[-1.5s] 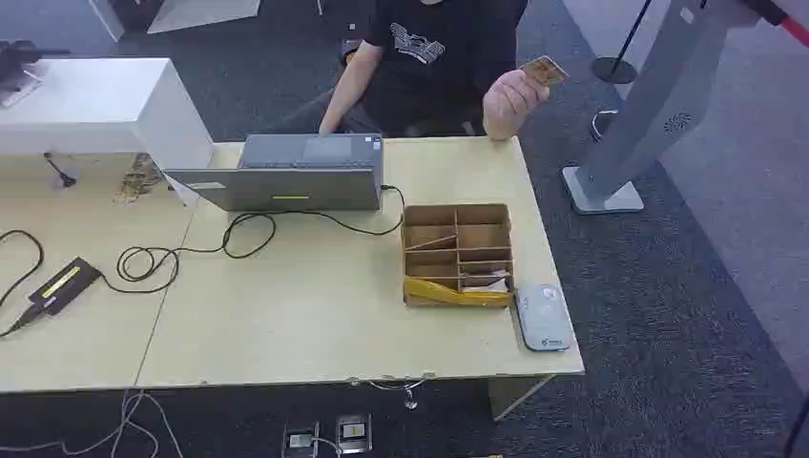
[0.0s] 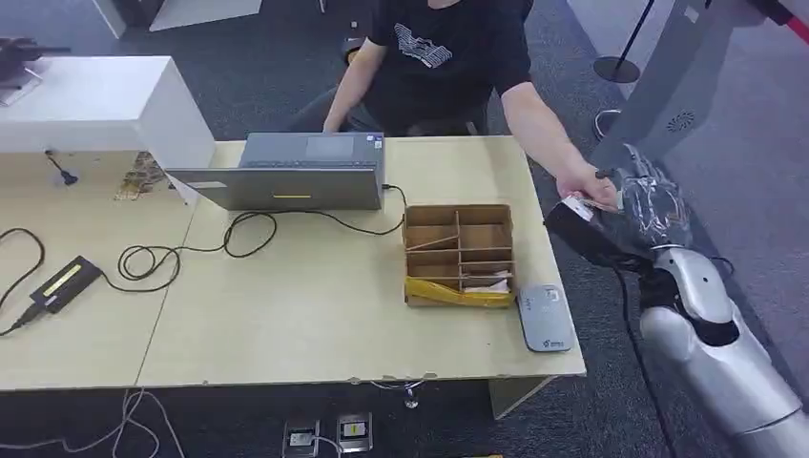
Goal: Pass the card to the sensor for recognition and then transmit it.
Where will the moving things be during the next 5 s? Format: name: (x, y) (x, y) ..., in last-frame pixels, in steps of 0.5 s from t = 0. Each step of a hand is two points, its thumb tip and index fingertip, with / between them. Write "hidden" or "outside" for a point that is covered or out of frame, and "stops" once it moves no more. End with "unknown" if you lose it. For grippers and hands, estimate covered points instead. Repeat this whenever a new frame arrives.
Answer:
tan printed card: (598, 205) (597, 205) (597, 205) (587, 236) (575, 267) (568, 285) (567, 293) (575, 288) (625, 235) (571, 192) (526, 194)
right robot hand: (597, 210)/(599, 173) (600, 209)/(602, 186) (603, 209)/(605, 199) (592, 239)/(595, 227) (581, 271)/(586, 257) (571, 288)/(575, 276) (567, 296)/(570, 284) (574, 292)/(574, 280) (624, 240)/(618, 229) (580, 199)/(566, 187) (530, 201)/(518, 186)
human hand on the right: (604, 196)/(613, 207) (519, 100)/(522, 104) (434, 4)/(431, 0) (454, 2)/(460, 0) (453, 3)/(458, 0) (453, 3)/(458, 0) (451, 3)/(457, 0) (449, 4)/(455, 0) (448, 6)/(453, 0) (521, 83)/(537, 121) (522, 154)/(522, 185)

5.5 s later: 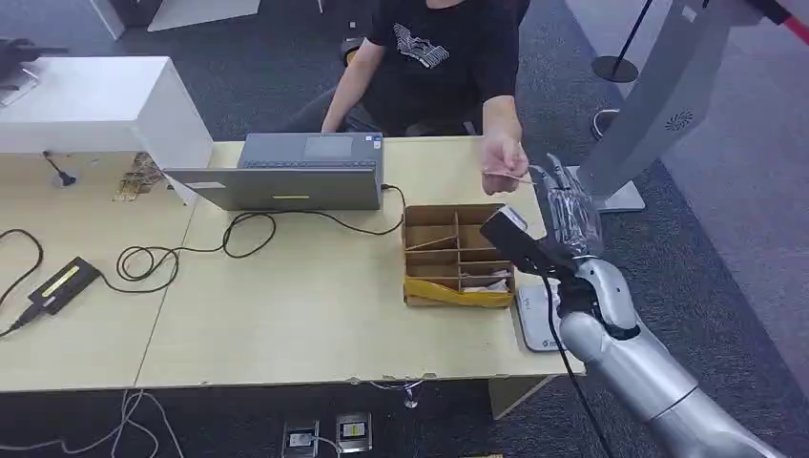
tan printed card: (507, 176) (412, 70) (422, 109) (432, 149) (434, 157) stops
right robot hand: (536, 206)/(530, 167) (538, 229)/(542, 168) (525, 250)/(527, 186) (512, 272)/(511, 204) (504, 279)/(506, 215) (498, 282)/(503, 224) (492, 285)/(500, 233) (490, 284)/(495, 242) (493, 281)/(498, 257) (493, 287)/(499, 272) (491, 289)/(495, 278)
human hand on the right: (512, 167)/(514, 185) (410, 61)/(397, 56) (418, 103)/(408, 106) (426, 145)/(419, 157) (425, 150)/(418, 163) (422, 147)/(415, 159) stops

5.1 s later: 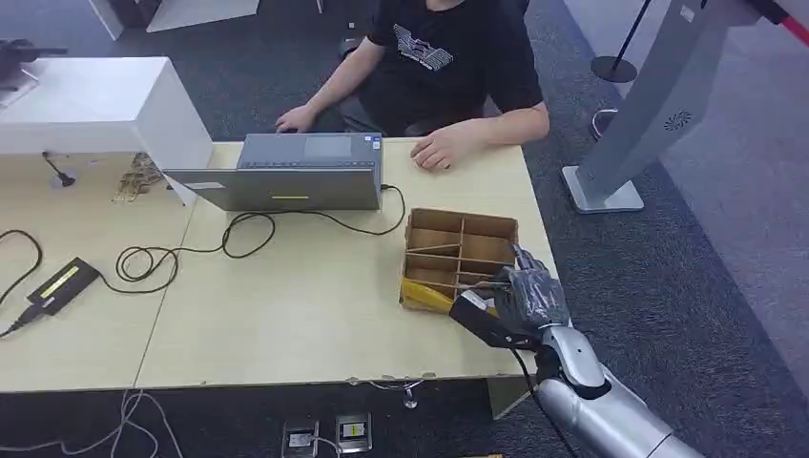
right robot hand: (490, 290)/(494, 278) (490, 300)/(496, 277) (498, 298)/(505, 254) (503, 295)/(511, 223) (491, 299)/(494, 229) (481, 303)/(481, 235) (480, 304)/(484, 240) (480, 307)/(487, 244) (496, 318)/(506, 256) (521, 335)/(537, 273) (516, 325)/(530, 259)
left robot hand: outside outside outside outside outside outside outside (369, 416)/(387, 385) outside outside (307, 424)/(307, 393)

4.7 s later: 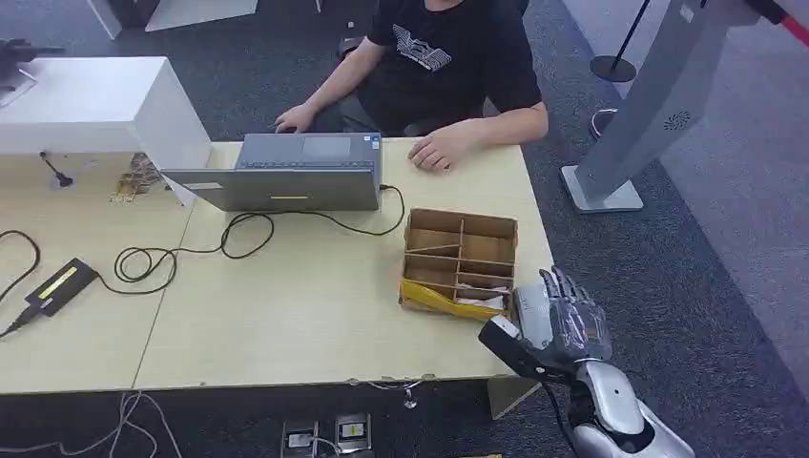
thin brownish card: (479, 288) (479, 288) (479, 288) (479, 288) (479, 288) (479, 288) (479, 288) (479, 290) (478, 292) (478, 294) (487, 253)
right robot hand: (525, 337)/(541, 271) (511, 318)/(522, 251) (504, 306)/(512, 240) (498, 296)/(502, 232) (494, 298)/(499, 237) (493, 301)/(499, 245) (492, 304)/(499, 253) (489, 303)/(495, 264) (486, 302)/(491, 275) (483, 301)/(487, 286) (495, 258)/(494, 245)

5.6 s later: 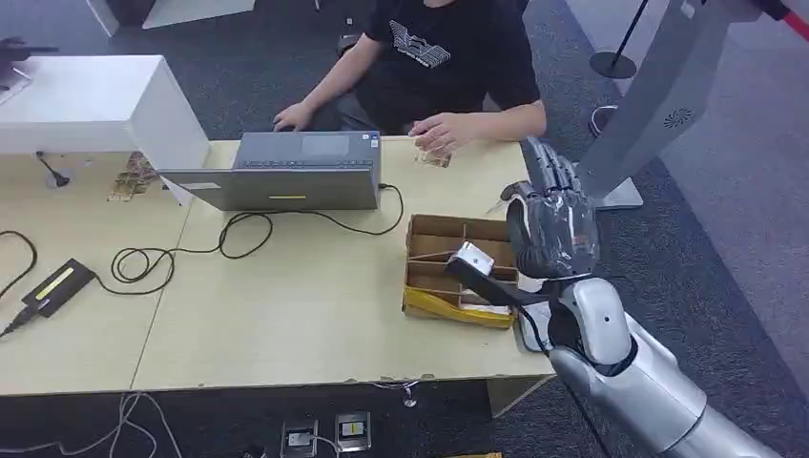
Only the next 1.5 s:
human hand on the right: (418, 129)/(408, 133) (451, 153)/(456, 185) (486, 175)/(498, 202) (508, 187)/(521, 197)

